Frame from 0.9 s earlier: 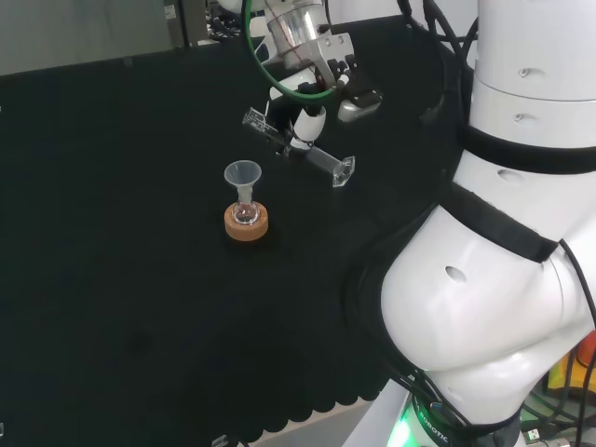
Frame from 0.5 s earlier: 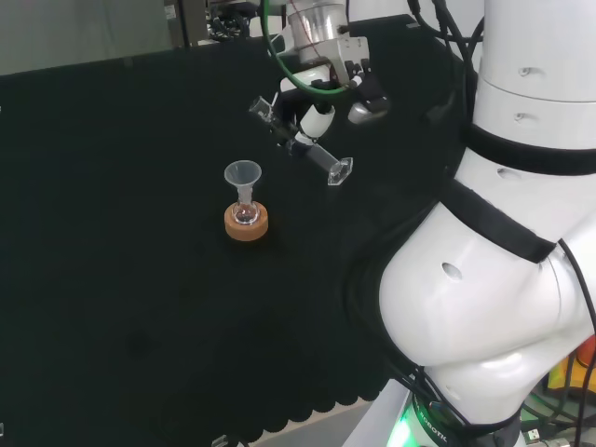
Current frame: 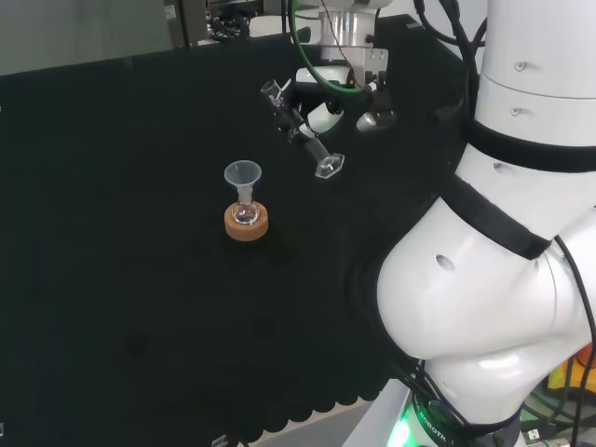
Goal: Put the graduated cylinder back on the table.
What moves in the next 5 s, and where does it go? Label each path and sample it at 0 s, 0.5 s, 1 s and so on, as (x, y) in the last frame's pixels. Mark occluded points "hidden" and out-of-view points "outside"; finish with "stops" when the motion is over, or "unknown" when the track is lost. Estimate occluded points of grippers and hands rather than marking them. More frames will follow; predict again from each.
clear glass graduated cylinder: (301, 129) (297, 130) (289, 128) (286, 132) (283, 137) (283, 140) (283, 142) (284, 143) (286, 144) stops
robot's hand: (295, 133) (290, 135) (282, 129) (278, 135) (276, 139) stops

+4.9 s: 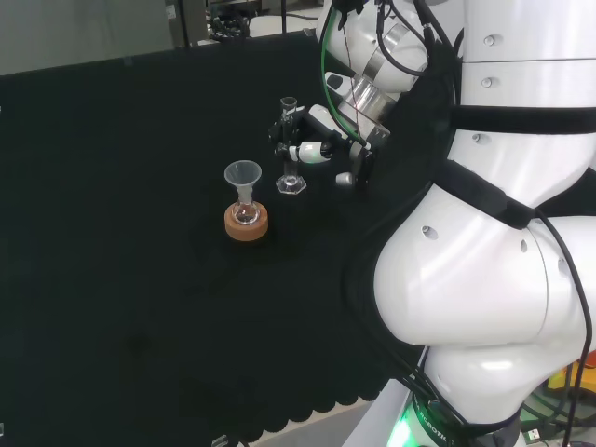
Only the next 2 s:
robot's hand: (275, 144) (277, 140) (274, 133) (281, 117) (295, 89)

